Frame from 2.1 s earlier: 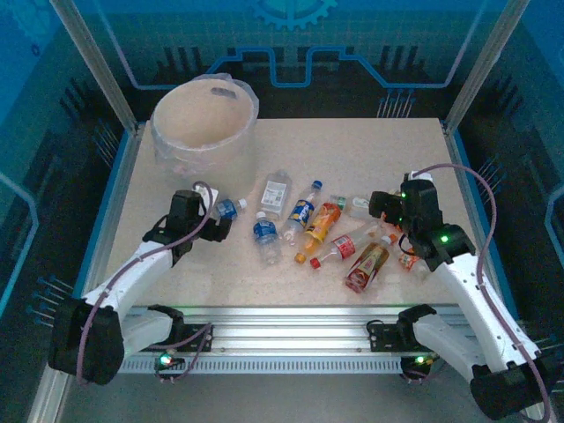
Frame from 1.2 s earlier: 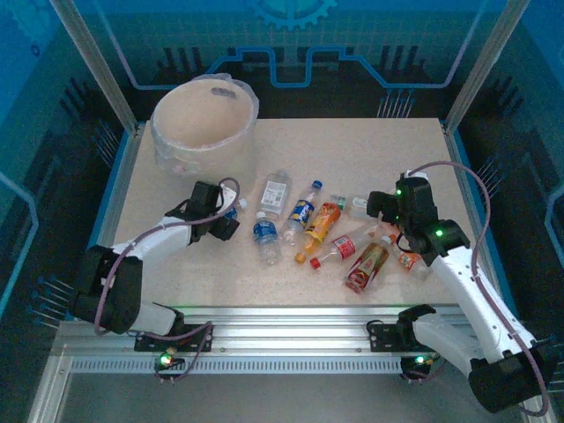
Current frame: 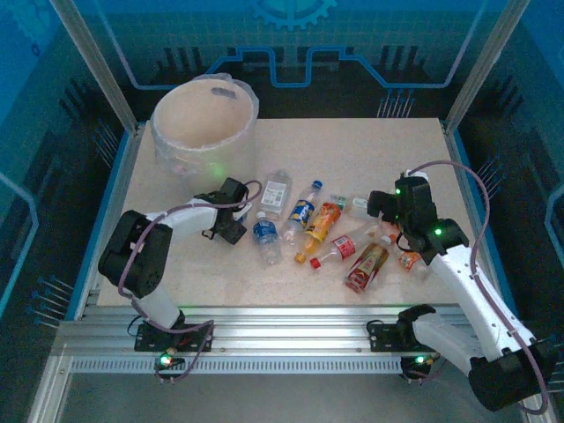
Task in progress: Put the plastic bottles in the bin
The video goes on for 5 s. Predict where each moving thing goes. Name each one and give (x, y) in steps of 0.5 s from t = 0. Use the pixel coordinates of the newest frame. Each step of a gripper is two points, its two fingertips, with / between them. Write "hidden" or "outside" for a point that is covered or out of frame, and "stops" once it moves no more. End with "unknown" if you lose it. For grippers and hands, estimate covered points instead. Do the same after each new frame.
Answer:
small water bottle with blue label and white cap: (227, 215) (229, 214) (240, 207) (252, 184) (235, 125) (208, 96) (195, 91) (204, 104) (208, 108) hidden hidden
robot's left gripper: (217, 220)/(234, 234) (218, 220)/(232, 232) (227, 210)/(241, 224) (242, 191)/(257, 204) (231, 135)/(251, 146) (188, 97)/(210, 103) (185, 103)/(205, 107) (195, 120)/(213, 124) (200, 129)/(217, 133) (196, 130)/(222, 135) (191, 122)/(222, 127)
robot's right gripper: (378, 198)/(413, 205) (379, 197)/(414, 205) (379, 197)/(414, 205) (379, 197)/(414, 205) (379, 197)/(413, 205) (378, 198)/(413, 205) (379, 198)/(413, 206) (380, 199)/(415, 207) (380, 199)/(415, 207) (378, 203)/(413, 211) (383, 210)/(417, 218)

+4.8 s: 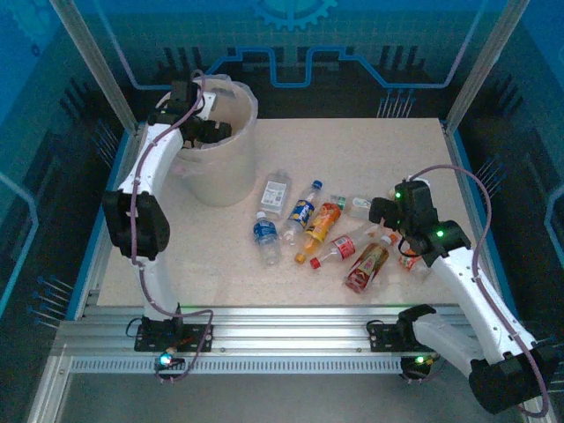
tea bottle with gold and red label: (369, 264) (369, 264) (369, 264) (369, 264) (370, 264) (372, 265) (374, 264) (376, 247) (359, 216) (333, 201) (324, 199)
robot's left gripper: (194, 128)/(224, 135) (176, 110)/(210, 114) (191, 143)/(219, 140) (218, 162)/(239, 158) (226, 161)/(245, 153) (226, 158)/(245, 151) (225, 161)/(243, 150) (231, 161)/(248, 152) (258, 160)/(277, 158) (311, 167)/(327, 177) (323, 168)/(331, 174)
robot's right gripper: (380, 206)/(415, 214) (383, 217)/(417, 226) (368, 257)/(396, 267) (355, 265)/(383, 278) (353, 265)/(381, 277) (355, 265)/(381, 276) (358, 267)/(377, 275) (364, 254)/(385, 260) (349, 227)/(367, 224) (320, 218)/(335, 206) (315, 219)/(328, 206)

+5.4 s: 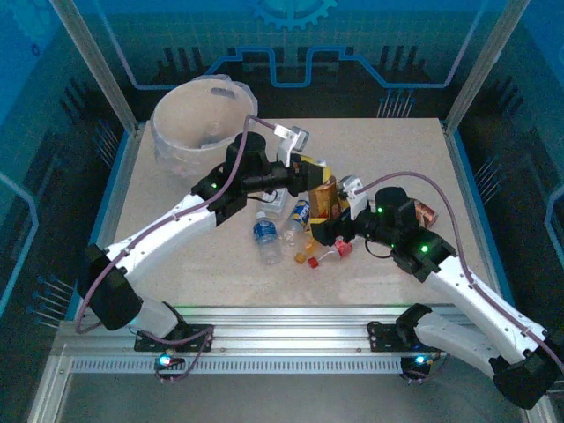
tea bottle with gold and red label: (323, 198) (278, 144) (222, 87) (201, 93) (206, 113) (213, 123) (220, 137) (223, 144) (223, 144) hidden hidden
robot's left gripper: (324, 167)/(329, 170) (272, 116)/(279, 119) (193, 46)/(205, 48) (189, 63)/(200, 65) (198, 87)/(208, 88) (213, 105)/(221, 107) (206, 104)/(228, 106) (191, 94)/(222, 95) (213, 117)/(245, 121) (246, 142)/(277, 152) (249, 140)/(280, 151)
robot's right gripper: (311, 220)/(334, 199) (324, 215)/(352, 198) (345, 208)/(379, 203) (397, 211)/(432, 224) (412, 233)/(440, 255) (414, 231)/(438, 253) (411, 229)/(434, 250) (409, 233)/(433, 254) (404, 241)/(426, 262) (395, 242)/(417, 263) (385, 249)/(408, 267)

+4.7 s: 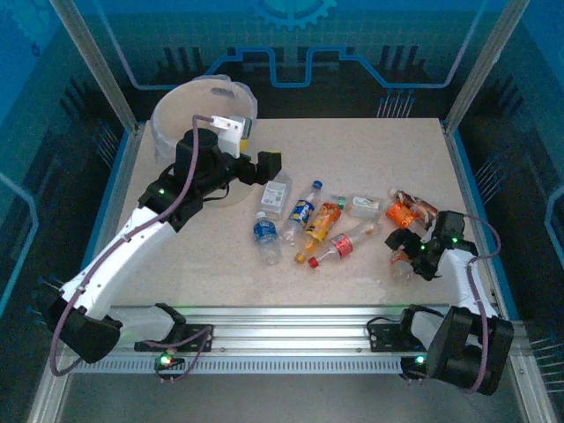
clear bottle with orange label and cap: (401, 259) (400, 258) (400, 257) (398, 249) (379, 229) (342, 208) (317, 192) (313, 187) (298, 172) (264, 138) (231, 104)
robot's left gripper: (248, 143)/(279, 153) (249, 140)/(280, 150) (247, 139)/(278, 149) (242, 138)/(273, 147) (246, 138)/(277, 146) (276, 149)/(300, 157) (308, 159)/(321, 162) (316, 160)/(319, 161) (293, 133)/(299, 136) (229, 74)/(236, 75) (217, 71)/(226, 72)
robot's right gripper: (390, 244)/(412, 265) (385, 252)/(408, 269) (386, 258)/(402, 268) (385, 258)/(399, 266) (369, 236)/(382, 241) (328, 218)/(340, 213) (310, 207)/(322, 199) (309, 204)/(321, 195) (304, 206)/(331, 189) (316, 171)/(349, 162) (291, 137)/(323, 132)

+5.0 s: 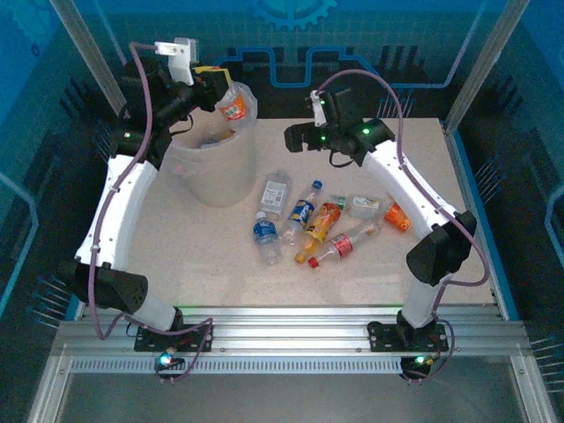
clear bottle with orange label and cap: (231, 104) (227, 105) (200, 102) (182, 126) (205, 148) (199, 156) hidden (199, 156) stops
robot's left gripper: (217, 71)/(226, 72) (217, 73)/(226, 75) (195, 69)/(204, 72) (181, 98)/(189, 101) (185, 107)/(204, 111) (174, 99)/(207, 105) (221, 138)/(251, 145) (234, 146)/(261, 151) stops
robot's right gripper: (291, 138)/(323, 132) (297, 151)/(329, 150) (302, 154)/(335, 152) (305, 154)/(338, 155) (313, 161)/(346, 164) (327, 188)/(359, 194) (347, 219)/(378, 230) (348, 226)/(376, 241) (342, 230)/(368, 245) (345, 245)/(367, 257) (347, 244)/(358, 250)

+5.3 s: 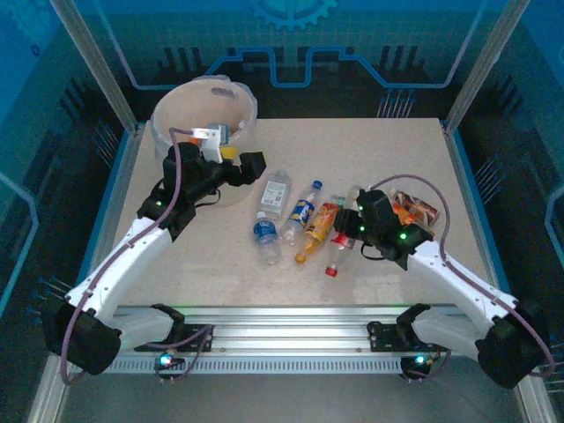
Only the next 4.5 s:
clear cola bottle with red label and cap: (345, 230) (331, 202) (318, 173) (310, 161) (307, 158) (271, 129) (224, 94) (196, 83) (196, 102) (198, 125)
robot's left gripper: (237, 150)/(264, 153) (277, 170)/(297, 189) (300, 179)/(316, 201) (311, 181)/(322, 195) (309, 178)/(315, 185) (276, 159)/(285, 165) (218, 102)/(231, 108) (191, 100)/(203, 105) (195, 115)/(208, 120) (190, 113)/(214, 122)
robot's right gripper: (339, 218)/(351, 222) (322, 166)/(334, 166) (304, 155)/(315, 153) (299, 153)/(310, 152) (294, 149)/(319, 147) (314, 147)/(342, 140) (327, 156)/(359, 151) (343, 160)/(374, 158) (351, 163)/(381, 169) (352, 176)/(385, 184)

